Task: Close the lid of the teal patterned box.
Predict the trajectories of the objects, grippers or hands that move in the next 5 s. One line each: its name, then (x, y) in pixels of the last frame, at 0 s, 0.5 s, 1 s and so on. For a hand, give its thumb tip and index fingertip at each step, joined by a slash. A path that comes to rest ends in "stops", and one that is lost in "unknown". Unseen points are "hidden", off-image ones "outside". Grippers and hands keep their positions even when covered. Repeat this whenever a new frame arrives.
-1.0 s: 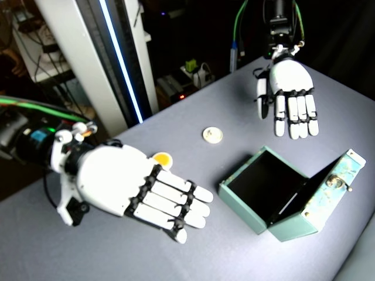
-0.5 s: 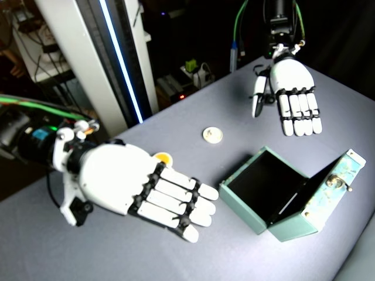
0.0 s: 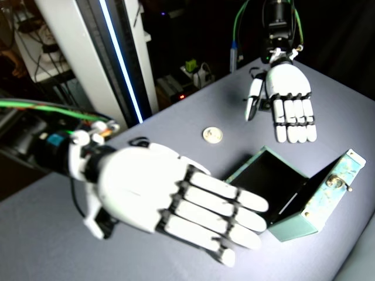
teal patterned box with hinged lid: (291, 194) (291, 194) (291, 194) (288, 192) (290, 194) (294, 194) (292, 193) (290, 192) (280, 184) (277, 183) (275, 184)
left robot hand: (208, 174)/(265, 206) (242, 182)/(304, 217) (276, 191)/(342, 228) (286, 190)/(334, 230) (262, 178)/(303, 214) (265, 171)/(316, 210) (282, 175)/(359, 218) (295, 175)/(352, 212) (285, 166)/(315, 210) (255, 161)/(282, 195) (233, 153)/(278, 184)
right robot hand: (248, 119)/(282, 140) (247, 124)/(280, 148) (246, 129)/(279, 155) (247, 131)/(278, 158) (247, 129)/(277, 154) (246, 128)/(277, 153) (246, 128)/(277, 152) (245, 129)/(275, 155) (248, 131)/(278, 155) (244, 126)/(274, 150) (235, 117)/(263, 142)

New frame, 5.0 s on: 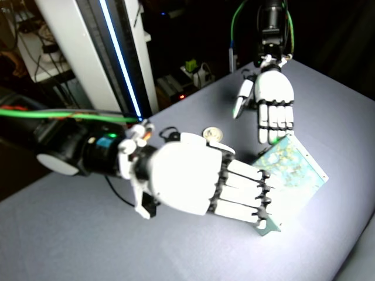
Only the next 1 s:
left robot hand: (233, 153)/(278, 184) (217, 152)/(254, 185) (189, 138)/(229, 168)
right robot hand: (235, 117)/(263, 142) (233, 107)/(258, 130) (240, 101)/(271, 118)

